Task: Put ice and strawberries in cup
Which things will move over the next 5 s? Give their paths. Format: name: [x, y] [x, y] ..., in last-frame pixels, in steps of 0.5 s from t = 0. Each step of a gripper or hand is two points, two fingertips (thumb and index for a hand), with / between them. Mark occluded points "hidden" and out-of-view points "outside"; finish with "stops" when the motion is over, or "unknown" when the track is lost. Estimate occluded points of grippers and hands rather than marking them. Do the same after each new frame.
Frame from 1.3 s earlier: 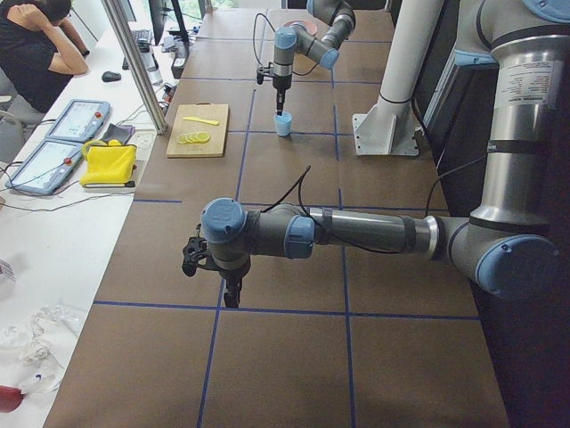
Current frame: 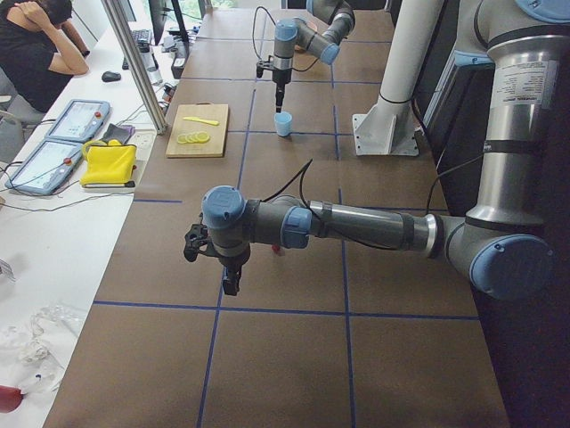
red strawberry: [276, 248] hidden hidden hidden [276, 248] hidden hidden hidden [275, 235] [272, 189] [270, 143]
human hand: [24, 12]/[16, 5] [29, 12]/[23, 4] [34, 11]/[29, 3] [38, 10]/[34, 3] [37, 13]/[33, 7] [39, 12]/[36, 6] stops
robot's left gripper: [236, 291]/[243, 260] [249, 259]/[252, 232] [267, 251]/[267, 227] [276, 251]/[275, 229] [277, 255]/[276, 233] [275, 254]/[274, 233] [275, 255]/[274, 237] [275, 253]/[275, 241] [275, 248]/[275, 240] [270, 212]/[270, 205] [264, 147]/[263, 141]
robot's right gripper: [279, 113]/[280, 102] [265, 81]/[267, 73] [256, 45]/[256, 38] [262, 15]/[260, 8] [270, 8]/[267, 1] [271, 7]/[268, 0] [271, 7]/[268, 0] [271, 7]/outside [272, 6]/outside [276, 8]/[273, 1] [279, 6]/outside

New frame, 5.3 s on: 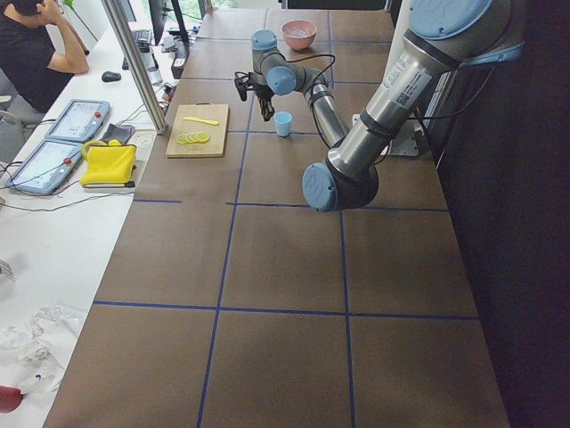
human hand: [40, 12]/[37, 5] [40, 12]/[37, 5] [40, 12]/[37, 5] [40, 12]/[37, 5] [40, 11]/[37, 4] [39, 9]/[36, 3] [31, 12]/[26, 6] [21, 15]/[15, 9] [20, 15]/[13, 8] [25, 12]/[17, 3] outside
robot's left gripper: [267, 122]/[264, 116] [277, 115]/[275, 110] [279, 120]/[277, 115] [282, 118]/[280, 113] [285, 118]/[280, 109] [283, 119]/[277, 104] [277, 130]/[273, 115] [258, 155]/[260, 139] [236, 193]/[243, 174] [221, 247]/[232, 222] [227, 292]/[237, 262]

